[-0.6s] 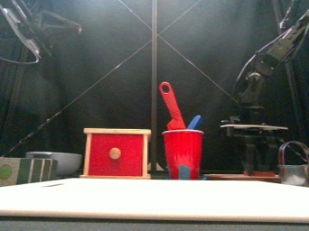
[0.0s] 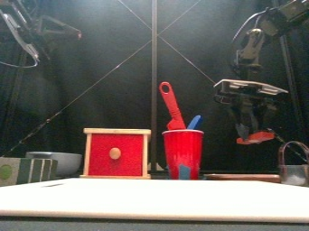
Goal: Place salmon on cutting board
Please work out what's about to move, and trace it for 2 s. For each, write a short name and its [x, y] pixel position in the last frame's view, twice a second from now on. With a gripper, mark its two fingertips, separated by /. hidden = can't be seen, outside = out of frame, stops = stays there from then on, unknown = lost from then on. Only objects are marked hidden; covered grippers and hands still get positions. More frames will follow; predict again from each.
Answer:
orange salmon piece: [255, 138] [251, 124] [198, 147] [148, 170] [127, 182]
right gripper: [244, 140]/[259, 136] [237, 125]/[255, 122] [180, 148]/[204, 148] [135, 166]/[163, 170] [119, 167]/[157, 176]

